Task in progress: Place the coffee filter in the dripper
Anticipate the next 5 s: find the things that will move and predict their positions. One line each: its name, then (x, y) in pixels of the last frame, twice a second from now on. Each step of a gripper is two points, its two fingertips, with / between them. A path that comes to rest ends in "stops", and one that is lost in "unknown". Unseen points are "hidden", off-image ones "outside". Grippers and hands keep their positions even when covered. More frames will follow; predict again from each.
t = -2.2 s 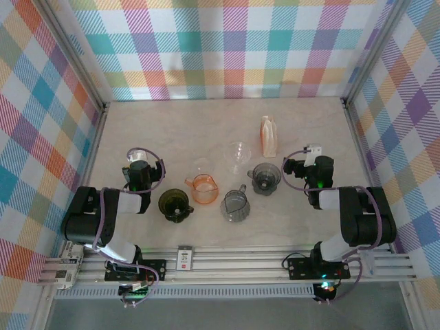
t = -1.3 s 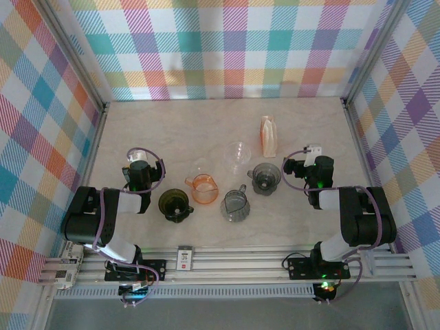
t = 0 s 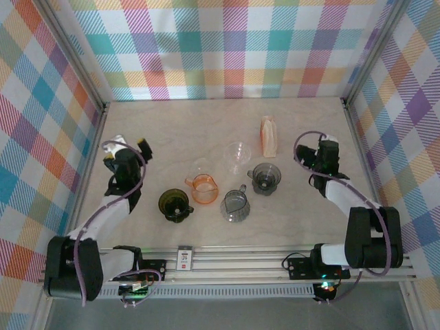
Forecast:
smoky grey dripper: (265, 178) (265, 178) (265, 178) (265, 178) (265, 178) (265, 178) (264, 178) (254, 180) (245, 182) (238, 186) (235, 192)
robot's left gripper: (115, 153)/(139, 142) (109, 170)/(120, 147) (151, 185)/(168, 168) (158, 196)/(176, 182) (158, 197)/(177, 183) (157, 197)/(177, 184) (154, 196)/(174, 183) (154, 198)/(175, 185) stops
robot's right gripper: (303, 149)/(325, 156) (303, 148)/(322, 162) (260, 168)/(282, 172) (223, 193)/(243, 187) (217, 202)/(235, 196) (259, 178)/(278, 182) (276, 180)/(286, 184) (276, 177)/(277, 178) (272, 170)/(273, 170) (244, 187)/(245, 187) (242, 192)/(243, 192)

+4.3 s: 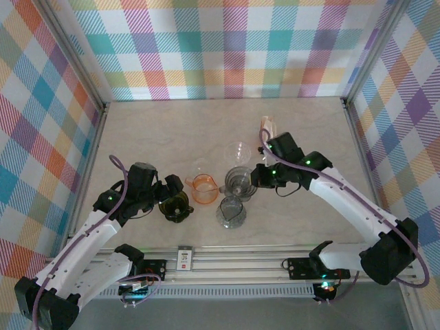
smoky grey dripper: (240, 184) (236, 190) (232, 196) (231, 199) stops
robot's right gripper: (252, 180)/(253, 181) (242, 191)/(243, 191) (243, 194)/(244, 194) (237, 195)/(249, 195) (243, 176)/(263, 176) (259, 140)/(269, 141) (257, 134)/(265, 134) (261, 136)/(266, 136) stops

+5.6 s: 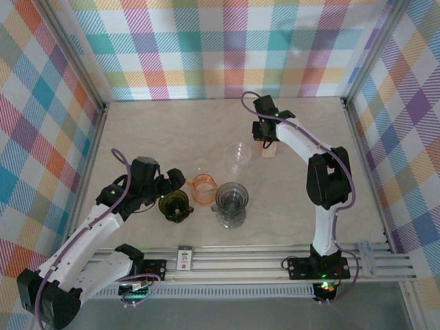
white paper coffee filter: (269, 136) (269, 136) (269, 136) (269, 136) (269, 136) (269, 136) (270, 137) (272, 142) (269, 161) (248, 193) (243, 191)
robot's right gripper: (260, 135)/(266, 135) (261, 133)/(266, 133) (262, 134)/(266, 134) (263, 134)/(266, 134) (263, 133)/(266, 133) (265, 133)/(265, 133) (266, 131)/(266, 131) (268, 136)/(269, 136) (272, 160)/(272, 160) (252, 188)/(253, 188) (239, 189)/(239, 189)

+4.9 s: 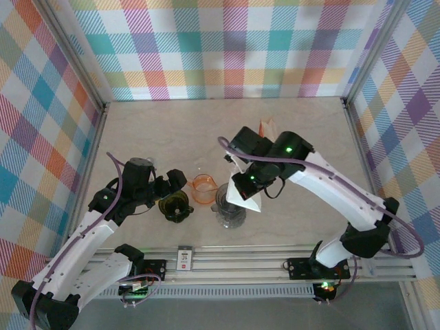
white paper coffee filter: (243, 191) (237, 194) (231, 197) stops
robot's left gripper: (163, 192)/(183, 180) (163, 191)/(183, 179) (164, 191)/(183, 179) (169, 191)/(186, 180) (197, 186)/(210, 183) (203, 192)/(214, 190) (200, 194)/(215, 191) (205, 199)/(214, 197) (208, 202)/(214, 201) stops
robot's right gripper: (242, 189)/(242, 188) (228, 195)/(229, 195) (227, 202)/(228, 202) (223, 202)/(231, 196) (236, 191)/(249, 184) (237, 190)/(246, 184) (241, 190)/(242, 189) (241, 189)/(241, 189) (238, 190)/(243, 189) (236, 194)/(254, 185) (235, 190)/(246, 182)

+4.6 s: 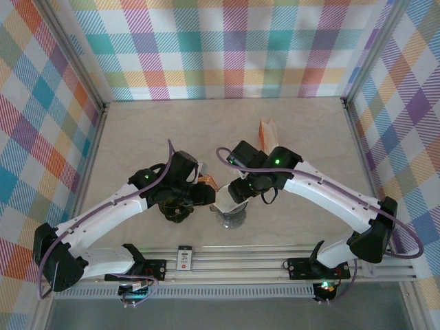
robot's right gripper: (237, 193)/(253, 184) (235, 190)/(244, 184) (239, 187)/(240, 187) (233, 193)/(245, 186) (238, 202)/(256, 193) (232, 198)/(254, 189) (233, 203)/(254, 194) stops

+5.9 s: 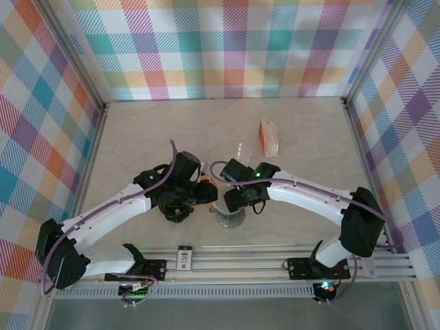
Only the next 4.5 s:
clear glass pitcher: (201, 170) (201, 170) (201, 170) (201, 170) (201, 170) (201, 170) (201, 170) (208, 162) (219, 155) (219, 155)
robot's left gripper: (213, 198)/(217, 197) (213, 198)/(217, 198) (210, 199)/(219, 197) (205, 197)/(218, 195) (185, 183)/(199, 180) (181, 178)/(194, 174) (187, 168)/(199, 166) (197, 158)/(206, 157) (208, 150)/(216, 149) (194, 154)/(207, 152)
robot's right gripper: (233, 204)/(254, 195) (233, 201)/(255, 193) (234, 196)/(256, 189) (236, 190)/(259, 183) (249, 181)/(274, 175) (262, 186)/(288, 183) (264, 192)/(289, 189) stops

